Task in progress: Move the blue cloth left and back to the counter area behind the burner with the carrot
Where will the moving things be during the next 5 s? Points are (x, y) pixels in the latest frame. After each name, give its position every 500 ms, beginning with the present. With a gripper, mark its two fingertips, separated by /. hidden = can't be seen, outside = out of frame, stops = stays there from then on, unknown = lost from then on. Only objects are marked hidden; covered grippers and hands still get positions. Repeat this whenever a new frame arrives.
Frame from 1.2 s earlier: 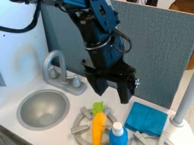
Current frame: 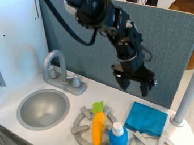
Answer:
blue cloth: (146, 119) (146, 119) (146, 119) (146, 119) (144, 119) (140, 117) (135, 116) (119, 103) (113, 100) (110, 98) (112, 99)
black robot gripper: (125, 91)/(145, 97) (122, 99)/(140, 105) (120, 107)/(137, 114) (124, 110)/(140, 117) (125, 112)/(141, 119) (124, 113)/(140, 119) (123, 114)/(139, 120) (107, 104)/(122, 108) (108, 103)/(124, 108) (115, 104)/(130, 110) (123, 107)/(139, 113)

